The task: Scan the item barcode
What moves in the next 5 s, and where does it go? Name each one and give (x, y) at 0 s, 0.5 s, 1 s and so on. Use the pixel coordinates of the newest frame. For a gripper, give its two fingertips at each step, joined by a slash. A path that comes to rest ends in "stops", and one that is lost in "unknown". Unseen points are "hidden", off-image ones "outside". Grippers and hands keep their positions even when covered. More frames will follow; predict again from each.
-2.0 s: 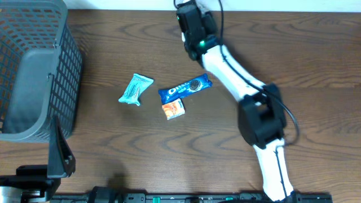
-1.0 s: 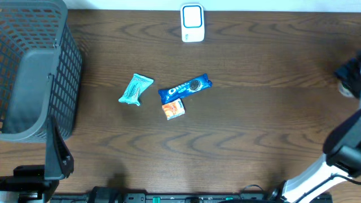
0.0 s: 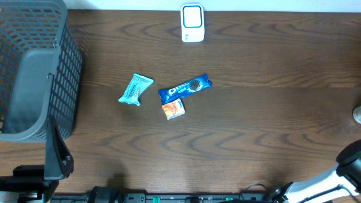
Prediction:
blue Oreo pack: (185, 89) (185, 89) (185, 89) (185, 89) (185, 89) (188, 85) (159, 83) (133, 82) (115, 67) (107, 57) (148, 65)
robot's left gripper: outside/(50, 114) outside/(43, 128) outside/(25, 179) outside/(32, 171) outside/(43, 164) outside/(47, 162) outside/(49, 161) outside/(49, 161) outside/(54, 155) outside/(60, 142) outside/(48, 142)
robot's right gripper: outside (236, 45)/(265, 50) (175, 79)/(198, 79) (175, 78)/(193, 91) (173, 72)/(185, 88) (186, 84)/(187, 85) (163, 73)/(164, 73) (130, 88)/(130, 88) (112, 75)/(112, 75) (102, 63)/(102, 63) (150, 79)/(150, 79)

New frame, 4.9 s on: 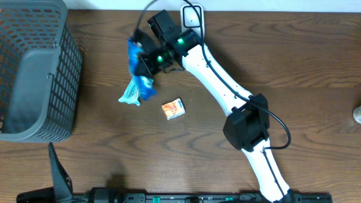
blue Oreo pack: (140, 69) (182, 52) (177, 34) (221, 44) (265, 55) (310, 65) (336, 89) (356, 108) stops
robot's left gripper: outside/(49, 142) outside/(48, 142) outside/(60, 127) outside/(66, 120) outside/(67, 118) (0, 122)/(67, 118) (6, 121)/(71, 118) (1, 120)/(65, 114) outside/(59, 125) outside/(57, 130) outside/(54, 140)
robot's right gripper: (135, 72)/(135, 72) (179, 47)/(179, 47) (178, 28)/(178, 28) (180, 17)/(180, 17) (202, 37)/(203, 37) (317, 63)/(317, 63) (349, 85)/outside (254, 41)/(280, 53) (160, 97)/(160, 97) (160, 101)/(160, 101) (172, 122)/(172, 122)

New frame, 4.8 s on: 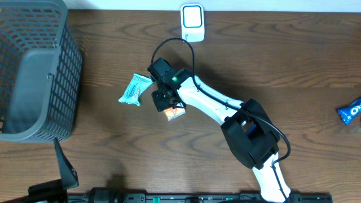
small orange and white packet: (174, 109) (177, 111) (179, 113) (180, 113) (193, 116) (196, 107) (197, 99) hidden hidden hidden (336, 62)
robot's left gripper: outside/(54, 138) outside/(53, 141) outside/(53, 141) outside/(53, 141) outside/(54, 141) outside/(60, 134) (30, 131)/(91, 134) (56, 113)/(105, 120) (77, 100)/(117, 109) (99, 96)/(132, 111) (118, 79)/(146, 91)
robot's right gripper: (163, 105)/(163, 105) (192, 124)/(194, 123) (166, 112)/(193, 115) (172, 109)/(191, 112) (189, 114)/(199, 116) (198, 118)/(208, 119) (189, 79)/(196, 79) (190, 2)/(198, 1) (189, 8)/(196, 7) (246, 17)/(255, 16) (356, 56)/outside

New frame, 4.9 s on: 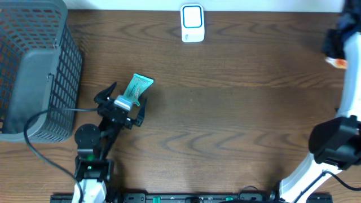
small orange and white packet: (337, 61) (335, 68) (334, 75) stops
teal wipes packet: (136, 89) (136, 89) (136, 89) (136, 89) (136, 89) (136, 89) (136, 89) (141, 95) (146, 103) (152, 110) (156, 112)
robot's left gripper: (117, 81)/(145, 94) (121, 78)/(147, 88) (108, 65)/(140, 77) (91, 77)/(128, 87) (95, 105)/(128, 110) (98, 115)/(129, 117) (95, 119)/(126, 119) (97, 123)/(127, 123) stops
robot's right gripper: (344, 53)/(354, 55) (348, 70)/(360, 76) (342, 65)/outside (293, 45)/(323, 55) (191, 56)/(217, 54) (137, 76)/(160, 84) (130, 85)/(144, 93) (142, 97)/(142, 97) (186, 98)/(189, 100) (151, 104)/(174, 117) (152, 108)/(163, 115)

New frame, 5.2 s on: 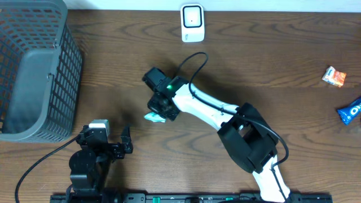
teal wipes packet: (157, 113) (197, 123) (198, 119) (201, 108) (205, 97) (204, 93) (198, 86) (192, 50) (186, 28) (180, 28) (198, 43)
robot's right gripper: (160, 112)/(160, 113) (193, 127)/(194, 127) (193, 122)/(194, 123) (191, 90)/(191, 90) (202, 90)/(202, 90) (197, 85)/(198, 86) (196, 97)/(197, 97) (193, 42)/(194, 43) (186, 27)/(186, 28) (179, 28)/(179, 29) (193, 41)/(193, 42)

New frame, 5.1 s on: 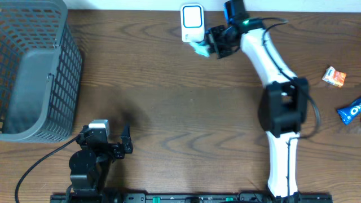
teal wipes packet: (202, 47) (295, 71) (313, 90) (327, 104) (329, 104) (329, 104) (329, 104) hidden hidden hidden (329, 104)
robot's left gripper: (97, 124)/(127, 124) (97, 124)/(127, 124) (97, 124)/(127, 124) (102, 133)/(130, 133) (99, 129)/(128, 129) (96, 114)/(127, 117) stops
robot's right gripper: (205, 46)/(206, 48) (300, 72)/(300, 73) (317, 95)/(321, 102) (329, 100)/(337, 114) (350, 57)/(359, 79) (345, 36)/outside (352, 66)/outside (293, 73)/(320, 90) (262, 62)/(293, 68) (285, 24)/(323, 32) (274, 42)/(311, 46)

